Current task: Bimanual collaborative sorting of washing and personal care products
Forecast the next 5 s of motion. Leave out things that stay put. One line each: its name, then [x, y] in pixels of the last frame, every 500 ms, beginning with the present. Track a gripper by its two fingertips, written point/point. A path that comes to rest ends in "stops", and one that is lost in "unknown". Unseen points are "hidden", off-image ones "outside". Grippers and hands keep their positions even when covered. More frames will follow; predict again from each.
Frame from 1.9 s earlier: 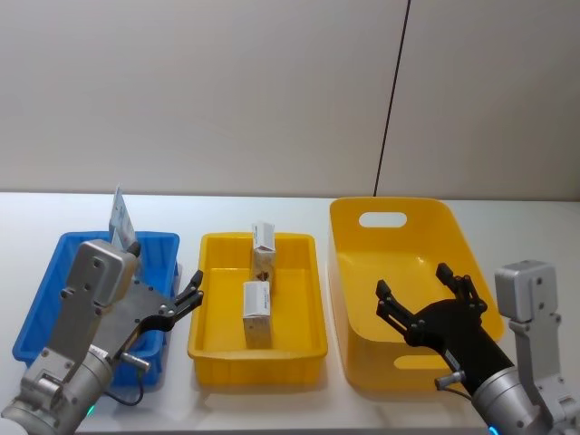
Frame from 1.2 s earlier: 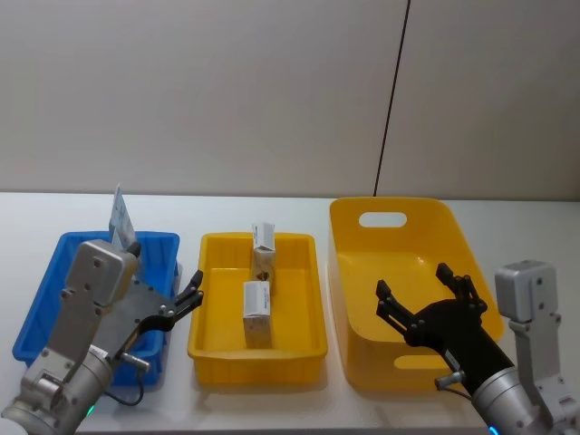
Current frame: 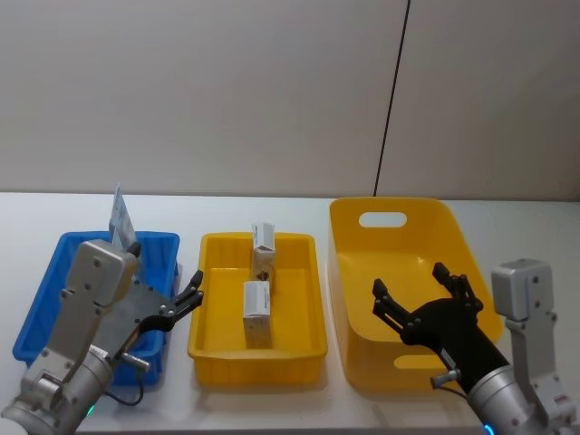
small white and tan carton: [257, 314] [257, 314] [257, 314] [257, 314] [257, 314] [257, 314] [263, 314] [261, 297] [259, 261] [300, 233] [376, 221]
robot's right gripper: [376, 283]/[434, 265] [346, 279]/[403, 263] [310, 271]/[366, 258] [272, 266]/[329, 258] [241, 277]/[296, 271] [228, 294]/[283, 290] [239, 305]/[277, 302] [243, 292]/[262, 289] [242, 249]/[261, 246] [288, 222]/[308, 219] [365, 210]/[385, 207]

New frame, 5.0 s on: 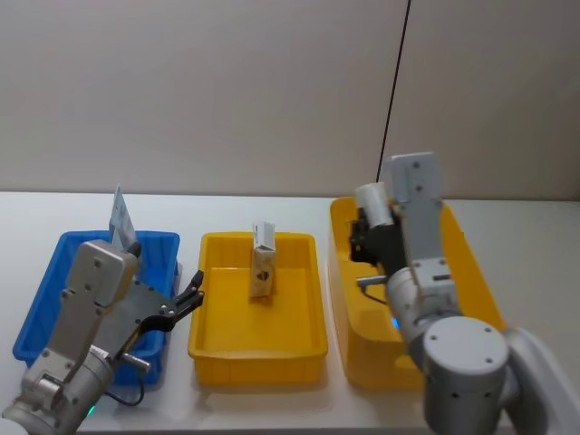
small white and tan carton: [376, 221] [436, 224] [424, 330] [386, 338] [387, 342] stops
robot's left gripper: [140, 247]/[199, 276] [140, 247]/[199, 276] [140, 247]/[199, 276] [140, 247]/[199, 276] [133, 242]/[193, 269] [113, 234]/[173, 255] [94, 237]/[154, 252] [80, 247]/[140, 258] [82, 261]/[139, 268] [104, 274]/[136, 277] [111, 273]/[132, 275]
robot's right gripper: [365, 210]/[385, 207] [425, 213]/[445, 210] [427, 214]/[477, 207] [425, 216]/[488, 207] stops

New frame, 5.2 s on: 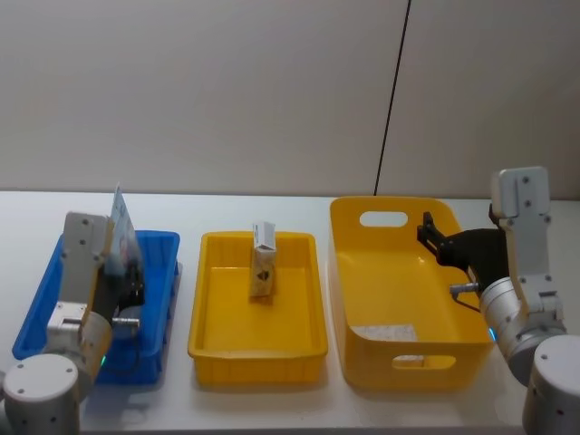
light blue and white cleanser tube: [121, 279] [130, 219] [155, 165] [201, 154] [250, 162] [285, 170] [299, 173] stops
robot's left gripper: [113, 260]/[132, 262] [122, 195]/[140, 200] [149, 145]/[167, 152] [198, 133]/[215, 141] [254, 143]/[268, 152] [294, 152]/[306, 163] [305, 155]/[316, 166] stops
robot's right gripper: [427, 215]/[490, 206] [427, 215]/[490, 206] [427, 215]/[490, 206] [427, 215]/[490, 206] [427, 215]/[490, 206] [418, 216]/[480, 204] [385, 223]/[444, 202] [355, 238]/[411, 206] [338, 240]/[391, 204] [319, 226]/[370, 189] [294, 215]/[338, 181]

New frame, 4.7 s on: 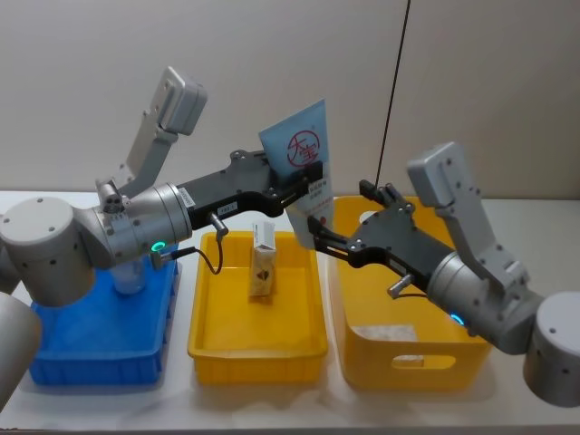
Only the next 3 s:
light blue and white cleanser tube: [303, 175] [303, 175] [299, 177] [304, 175] [334, 168] [380, 179] [426, 205]
robot's left gripper: [309, 156]/[320, 167] [309, 156]/[320, 167] [308, 153]/[324, 170] [301, 146]/[333, 178] stops
robot's right gripper: [309, 220]/[359, 184] [287, 209]/[322, 181] [283, 200]/[299, 187] [287, 196]/[296, 189] [319, 184]/[328, 179] [377, 179]/[387, 176] [416, 191]/[446, 182]

